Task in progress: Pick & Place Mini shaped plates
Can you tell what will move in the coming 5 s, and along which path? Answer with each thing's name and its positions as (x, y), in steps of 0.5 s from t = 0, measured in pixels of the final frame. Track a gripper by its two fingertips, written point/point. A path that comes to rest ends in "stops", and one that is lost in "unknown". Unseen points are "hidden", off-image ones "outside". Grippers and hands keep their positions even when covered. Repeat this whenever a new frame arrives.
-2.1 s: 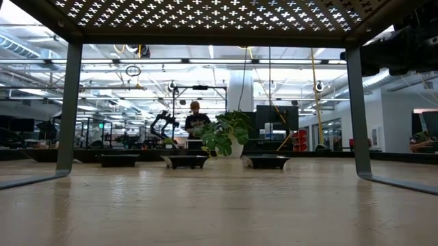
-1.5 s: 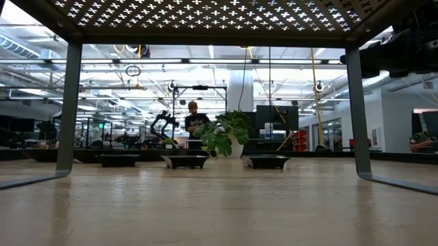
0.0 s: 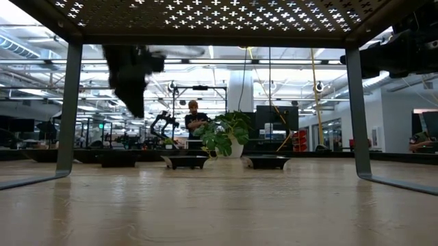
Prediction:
robot's left gripper: (138, 119)/(143, 120) (132, 140)/(134, 141) (126, 151)/(127, 153) (135, 151)/(135, 151) (133, 152)/(130, 152) (138, 146)/(133, 145) (132, 150)/(126, 148) (127, 155)/(122, 154) (122, 157)/(117, 157) (121, 158)/(116, 158) (122, 162)/(119, 162)

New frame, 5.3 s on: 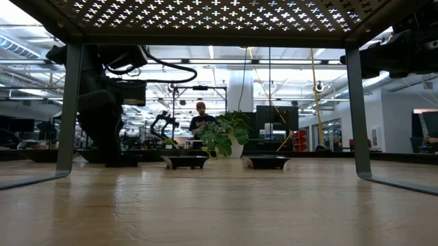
small black footed plate: (121, 160) (125, 160) (131, 157) (150, 129) (168, 91) hidden hidden hidden hidden hidden hidden
robot's left gripper: (122, 162)/(120, 162) (121, 161)/(121, 161) (132, 153)/(131, 153) (145, 130)/(145, 130) (168, 50)/(168, 50) outside outside outside outside outside outside

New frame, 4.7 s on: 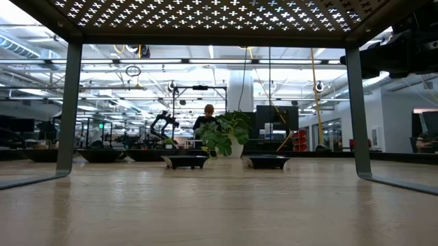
robot's left gripper: outside outside (175, 55)/(179, 50) (170, 113)/(176, 111) (166, 130)/(172, 129) (168, 146)/(174, 148) (173, 157)/(177, 160) (174, 155)/(178, 158) (177, 148)/(181, 149) (176, 149)/(179, 149) (176, 155)/(179, 156)

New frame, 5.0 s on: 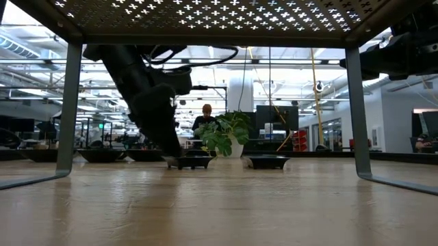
small black footed plate: (188, 162) (188, 162) (185, 162) (185, 162) (184, 161) (185, 152) (192, 108) (200, 110) (214, 158) (213, 161) (212, 165)
robot's left gripper: (176, 155)/(179, 156) (175, 155)/(178, 157) (173, 159)/(177, 161) (173, 159)/(177, 161) (174, 159)/(176, 160) (177, 151)/(177, 151) (185, 98)/(186, 98) (189, 15)/(189, 13) outside (191, 53)/(190, 40) (194, 89)/(195, 79)

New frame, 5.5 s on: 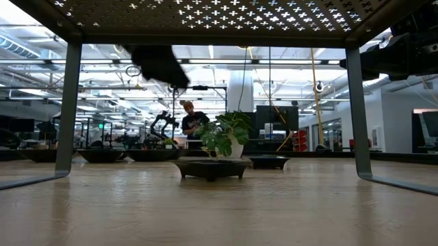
small black footed plate: (211, 169) (211, 169) (211, 169) (211, 169) (211, 169) (211, 169) (211, 169) (211, 169) (211, 169) (208, 169) (200, 170)
robot's left gripper: (188, 83)/(189, 77) outside outside outside stops
robot's right gripper: (347, 66)/(341, 68) (347, 66)/(341, 68) (349, 23)/(343, 31) (323, 23)/(321, 37) (248, 83)/(253, 85) (234, 134)/(234, 135) (235, 136)/(230, 138) (240, 156)/(233, 157) (236, 145)/(225, 149) (222, 140)/(214, 144) (207, 160)/(201, 163)

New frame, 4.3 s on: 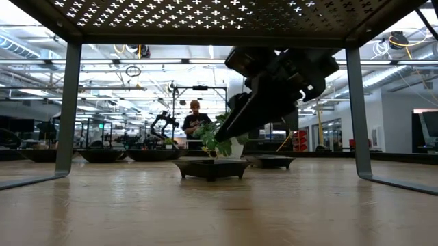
small black footed plate: (211, 169) (203, 170) (195, 171) (193, 171) (201, 158) (223, 163) (227, 167) (227, 167) (231, 167) (229, 167) (222, 163)
robot's right gripper: (225, 134)/(216, 139) (212, 165)/(204, 166) (199, 139)/(191, 148) (198, 148)/(191, 153) (204, 160)/(197, 162) (197, 161)/(198, 155) (211, 143)/(204, 146) (221, 162)/(214, 160) (221, 162)/(217, 161) (218, 161)/(217, 160) (217, 162)/(213, 158)

